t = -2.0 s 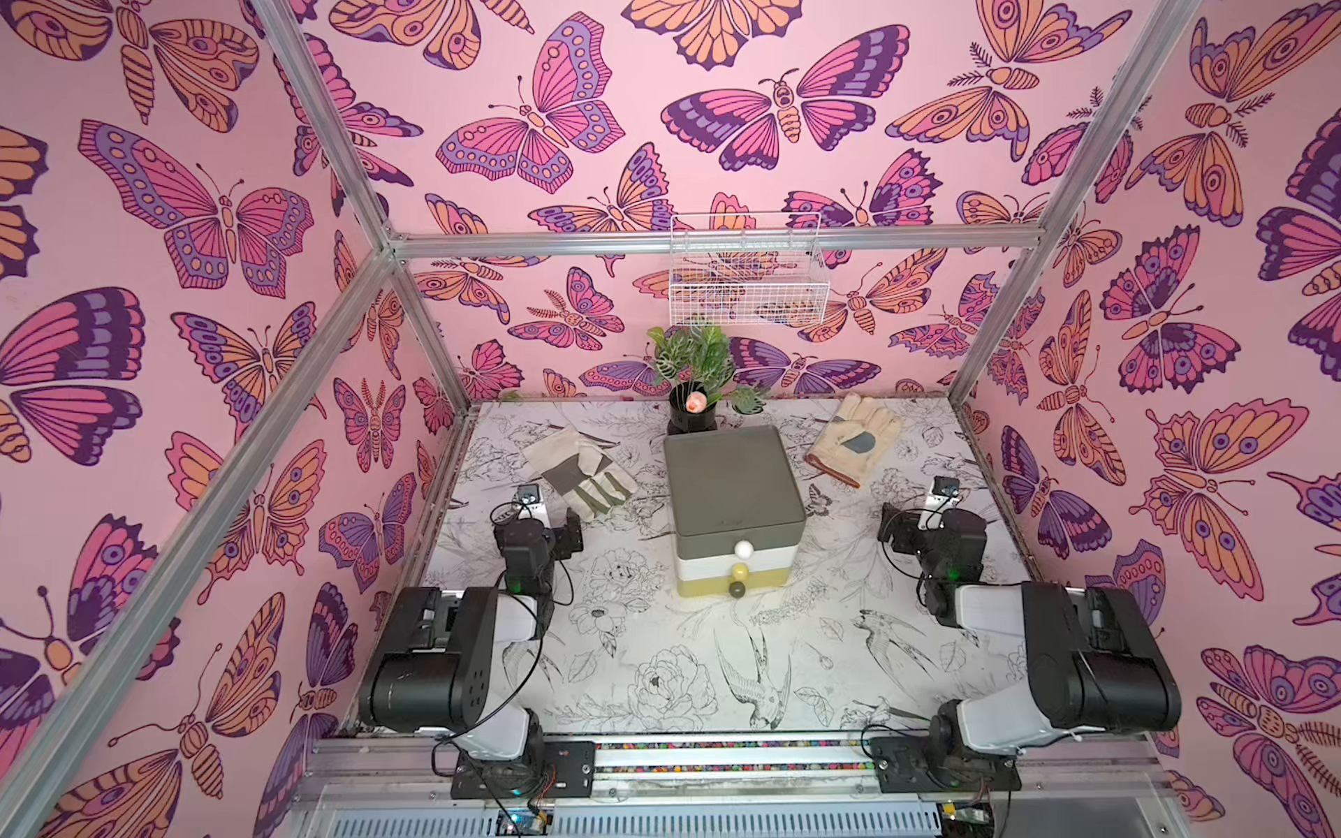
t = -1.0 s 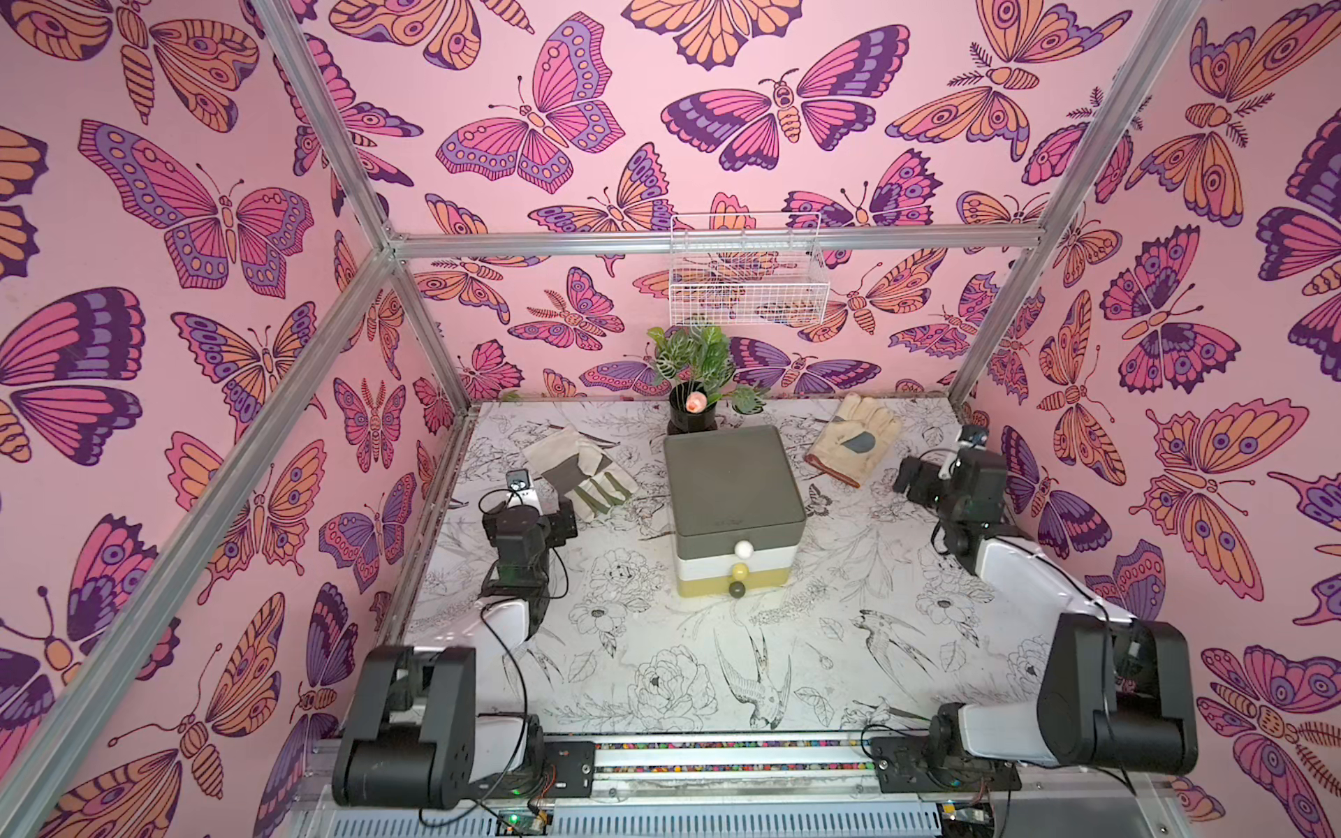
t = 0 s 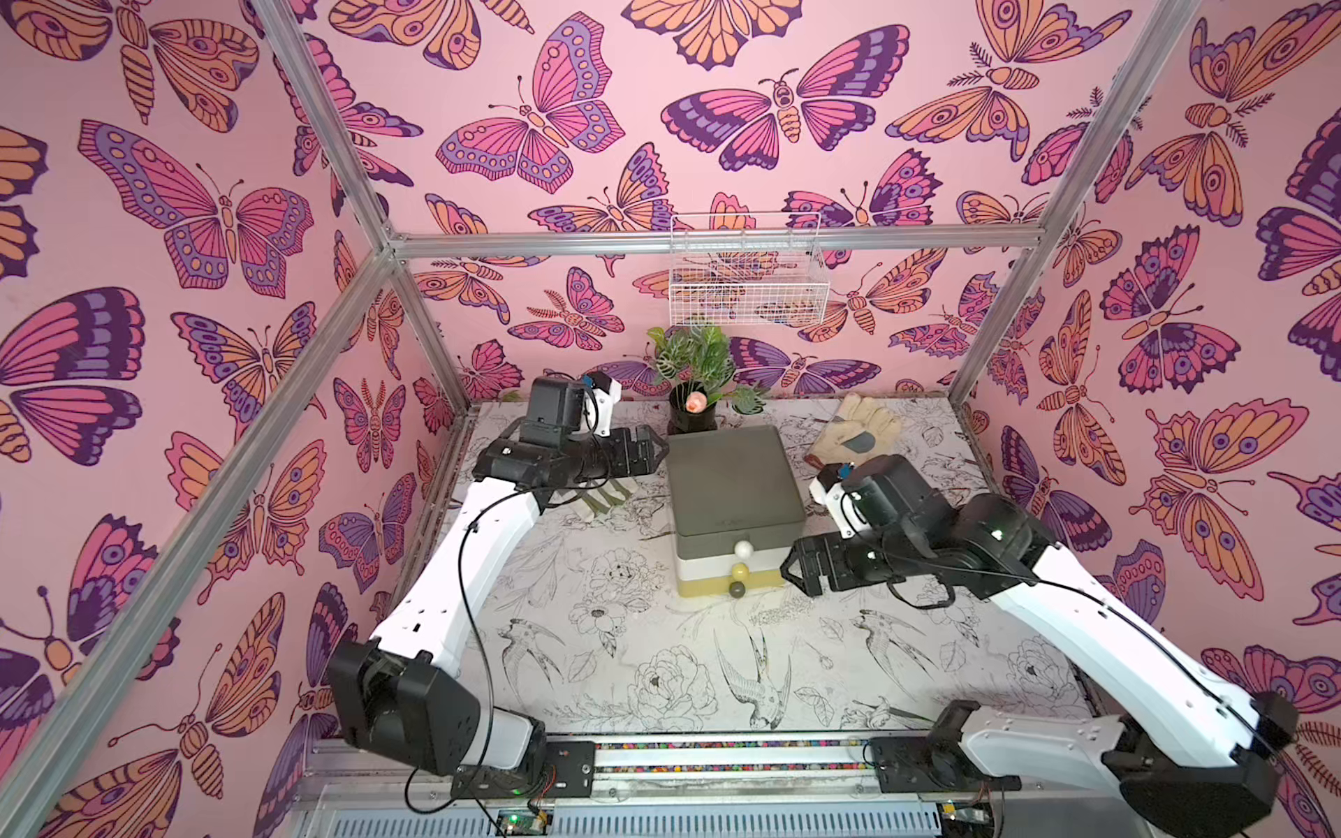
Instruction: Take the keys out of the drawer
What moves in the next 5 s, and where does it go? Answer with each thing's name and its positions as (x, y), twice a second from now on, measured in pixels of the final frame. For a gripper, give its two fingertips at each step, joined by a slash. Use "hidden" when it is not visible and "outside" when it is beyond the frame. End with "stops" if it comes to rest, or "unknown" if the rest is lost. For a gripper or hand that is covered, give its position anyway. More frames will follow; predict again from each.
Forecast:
grey drawer with white knob: (735, 497) (735, 497) (735, 497) (735, 497) (737, 504) (742, 526) (746, 544) (748, 555) stops
left gripper: (666, 455)/(662, 438) (689, 476)/(683, 461) (694, 489)/(686, 474) (696, 501)/(687, 486) (696, 506)/(687, 491) (696, 507)/(687, 492) (696, 507)/(687, 492) (698, 507)/(689, 492) (700, 507)/(691, 492) (702, 507)/(694, 492) (684, 510)/(677, 496)
right gripper: (782, 572)/(792, 557) (738, 561)/(746, 545) (732, 554)/(746, 543) (730, 551)/(746, 545) (734, 559)/(747, 554) (744, 585)/(756, 578) (748, 601)/(761, 596) (750, 612)/(765, 608) (754, 618)/(767, 614) (752, 618)/(767, 612) (758, 584)/(768, 572)

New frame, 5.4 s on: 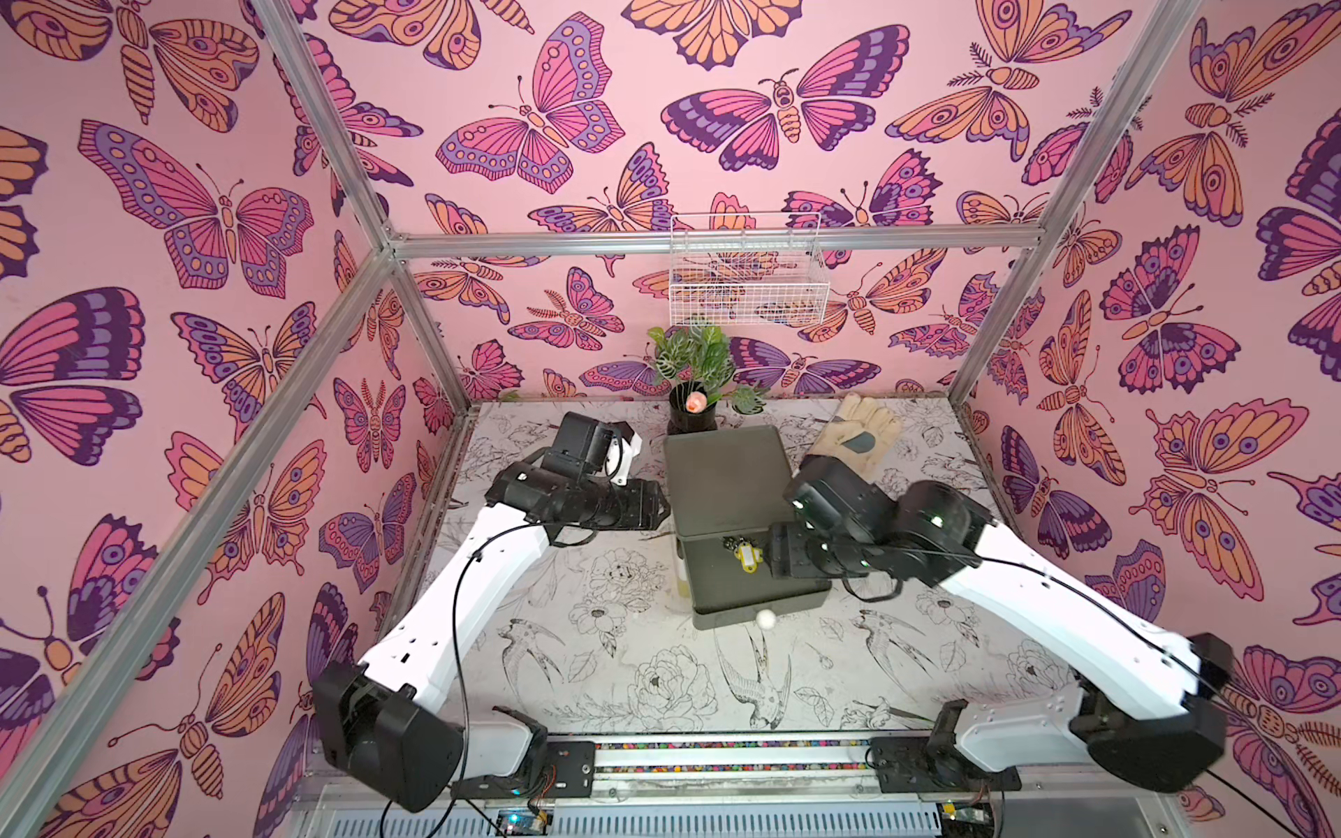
right gripper: (763, 557)/(769, 541) (752, 560)/(758, 544) (742, 562)/(748, 547) (736, 563)/(743, 549) (738, 562)/(746, 549) (741, 561)/(749, 548) (741, 560)/(749, 547) (732, 562)/(738, 547) (734, 566)/(739, 551) (731, 562)/(737, 550) (724, 553)/(732, 545)

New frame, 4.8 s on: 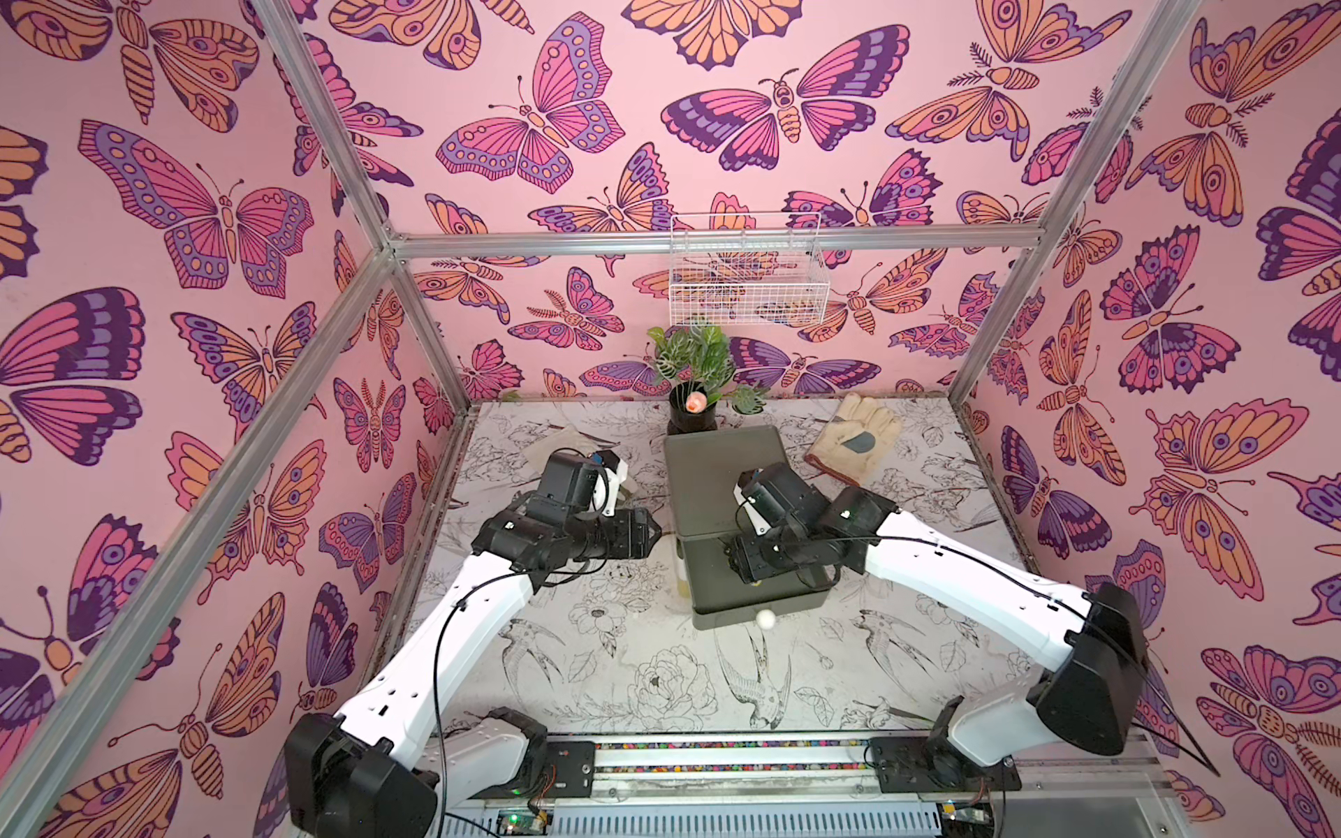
key with yellow tag: (735, 557) (733, 562) (731, 567) (728, 568) (725, 564) (719, 564) stops
right gripper: (725, 553)/(733, 545) (723, 553)/(731, 546) (722, 553)/(729, 546) (719, 555)/(725, 549) (714, 561)/(721, 553) (718, 558)/(725, 548) (728, 556)/(733, 544) (729, 553)/(735, 542) (715, 566)/(719, 554) stops

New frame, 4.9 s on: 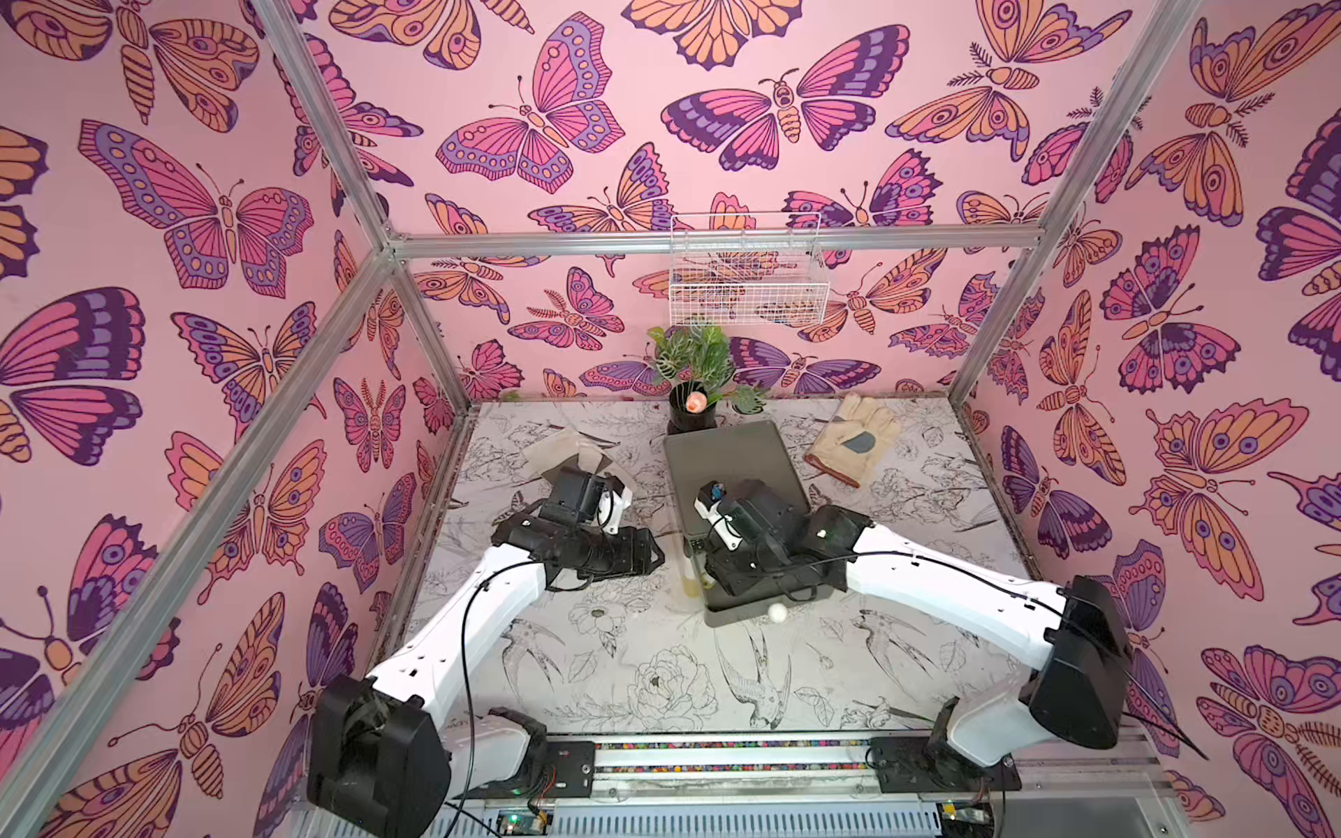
key with yellow tag: (712, 572) (714, 570) (718, 558) (738, 546) hidden hidden (876, 580) (866, 582) (860, 582) (853, 591) (853, 591)
left gripper: (664, 559)/(660, 549) (664, 559)/(660, 549) (663, 561)/(658, 551) (666, 558)/(662, 549) (669, 539)/(665, 529) (673, 515)/(668, 505) (691, 524)/(687, 515) (690, 522)/(686, 514) (693, 517)/(689, 509) (693, 516)/(689, 508) (702, 511)/(698, 503)
right gripper: (704, 568)/(710, 561) (712, 564)/(717, 557) (721, 548)/(725, 543) (743, 538)/(747, 533) (809, 531)/(814, 526) (886, 526)/(891, 522) (872, 568)/(876, 566) (861, 567)/(867, 569) (858, 553)/(865, 559) (835, 516)/(845, 525) (735, 551)/(744, 541)

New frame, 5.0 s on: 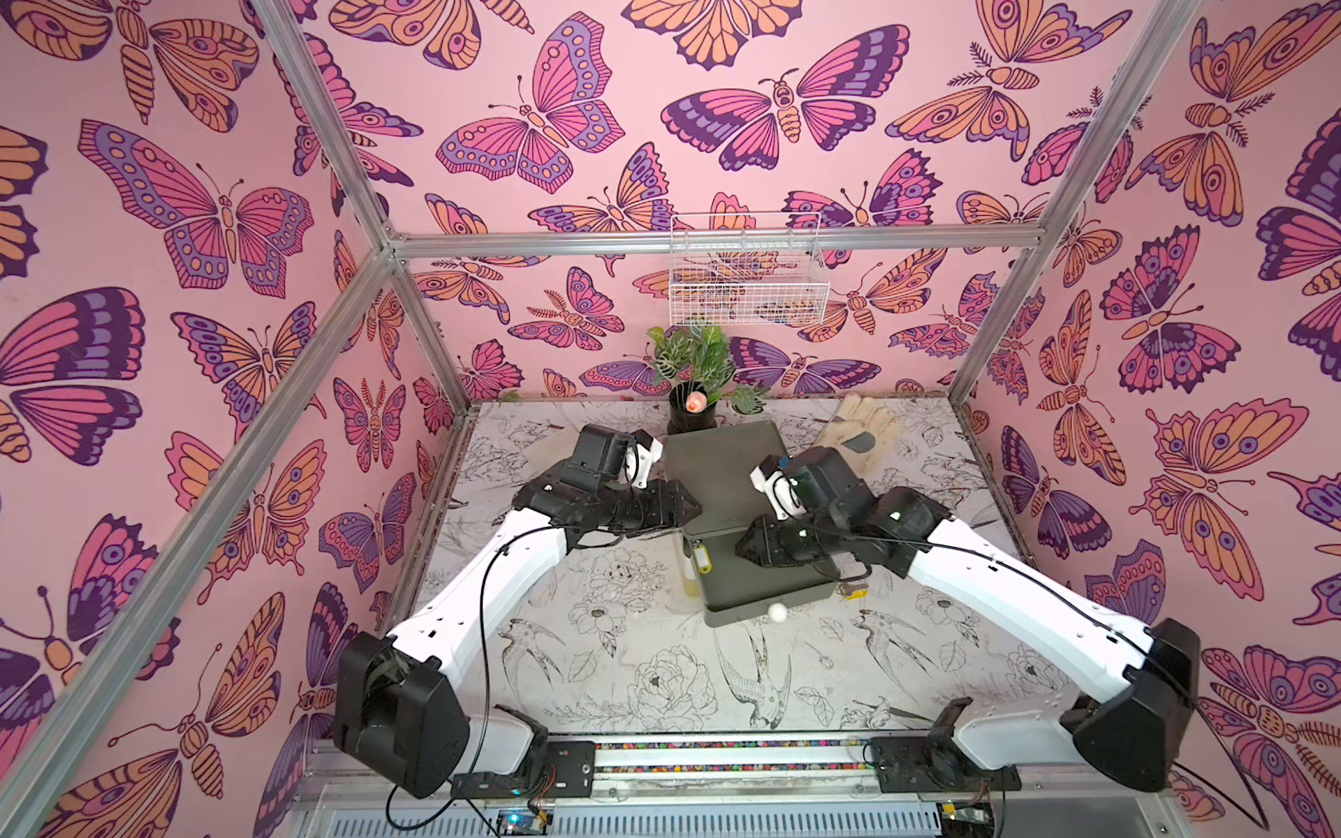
right gripper: (735, 551)/(744, 541) (704, 559)/(710, 547) (724, 564)/(729, 551) (733, 567)/(738, 554) (702, 562)/(708, 550) (715, 565)/(721, 552) (726, 561)/(732, 549) (701, 557)/(707, 545) stops

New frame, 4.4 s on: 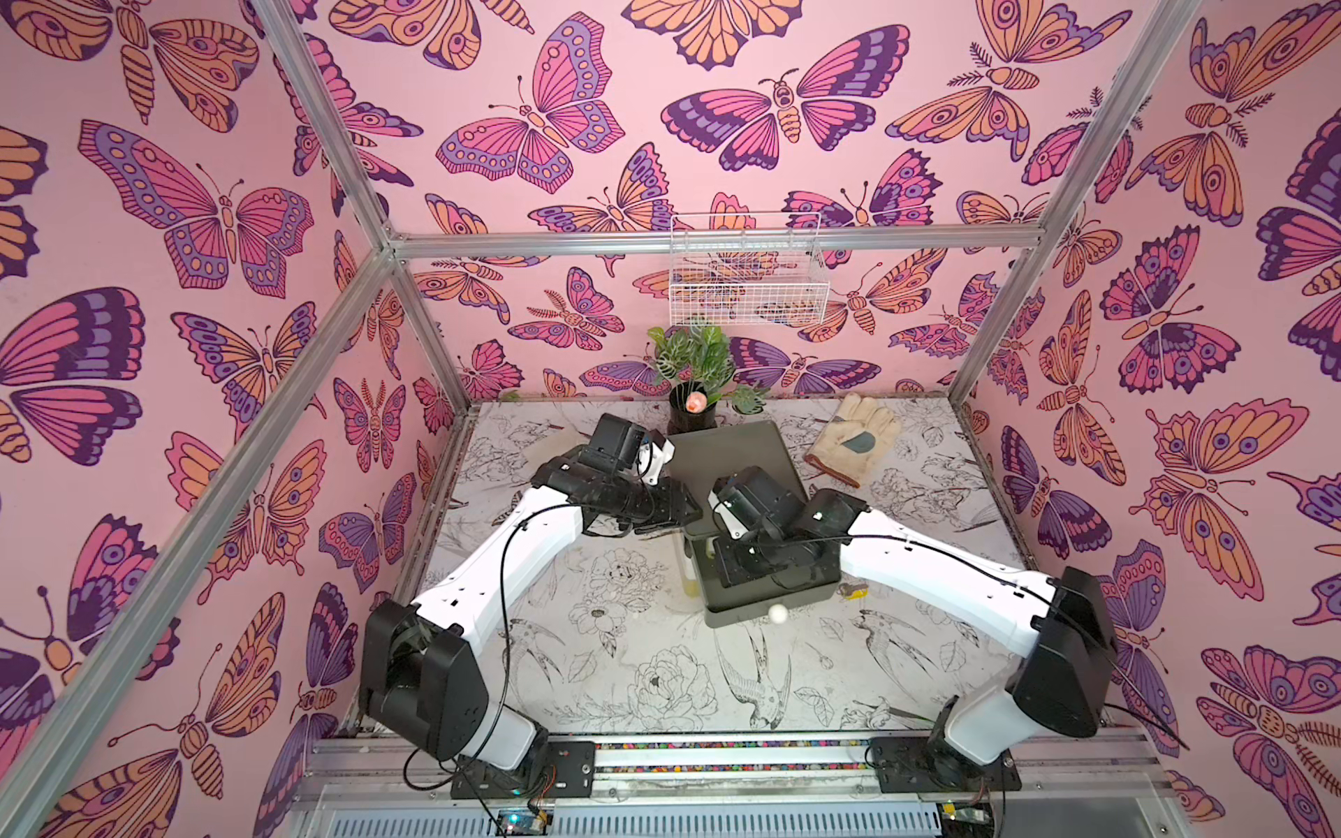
right gripper: (714, 559)/(719, 547) (711, 558)/(717, 546) (708, 557)/(714, 545) (717, 565)/(724, 553) (726, 573)/(734, 561) (735, 580)/(744, 570) (738, 588)/(745, 577) (740, 595)/(747, 584) (740, 599)/(747, 589) (730, 576)/(736, 564) (704, 565)/(712, 552)

